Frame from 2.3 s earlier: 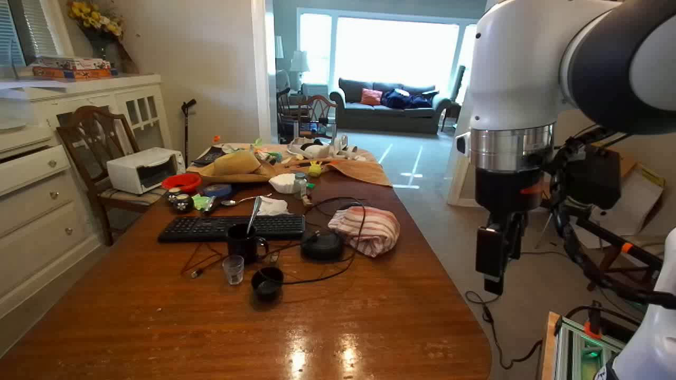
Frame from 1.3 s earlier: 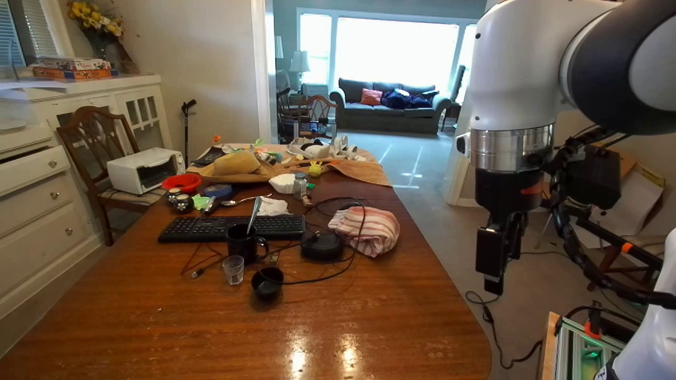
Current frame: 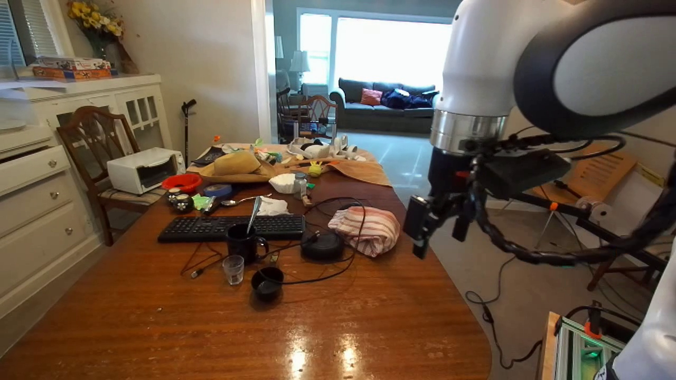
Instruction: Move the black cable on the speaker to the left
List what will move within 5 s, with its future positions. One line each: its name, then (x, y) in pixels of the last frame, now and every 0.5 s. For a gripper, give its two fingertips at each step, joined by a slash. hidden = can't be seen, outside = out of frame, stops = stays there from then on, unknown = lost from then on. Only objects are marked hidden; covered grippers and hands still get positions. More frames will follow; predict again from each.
gripper: (456, 238)/(420, 254) (384, 208)/(343, 205) (353, 200)/(319, 190) (343, 211)/(317, 197) (343, 210)/(317, 196) (340, 214)/(316, 201) (333, 226)/(310, 214) (327, 230)/(310, 221) (323, 234)/(309, 227) (322, 236)/(309, 230) (322, 239)/(310, 234)

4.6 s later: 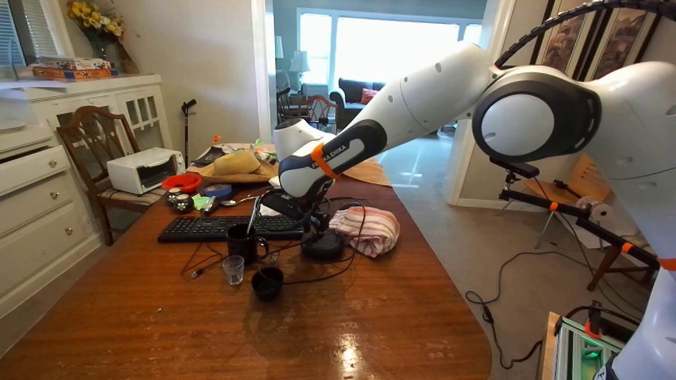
black cable: (321, 247) (321, 247) (321, 247) (320, 246) (319, 246) (318, 248) (314, 254) (309, 262) (305, 268) (304, 269) (298, 274)
gripper: (322, 237)/(310, 231) (321, 239)/(311, 234) (319, 238)/(314, 236) (316, 231)/(311, 229) (310, 221)/(303, 220) (307, 220)/(299, 220) (284, 232)/(276, 234) (249, 245)/(240, 248) (240, 262)/(232, 265) (238, 260)/(229, 263) (212, 272)/(203, 277)

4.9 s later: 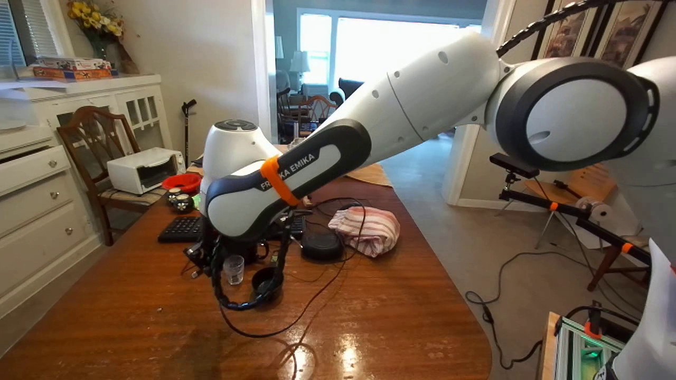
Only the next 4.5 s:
black cable: (300, 273) (294, 277) (289, 279) (284, 284) (281, 289) (279, 292) stops
gripper: (219, 268)/(211, 272) (196, 273)/(188, 279) (182, 275)/(174, 281) (178, 287)/(170, 294) (167, 292)/(159, 298) (158, 304)/(149, 311) (159, 311)/(147, 323) (162, 297)/(131, 327) (154, 261)/(120, 290) (154, 226)/(122, 251)

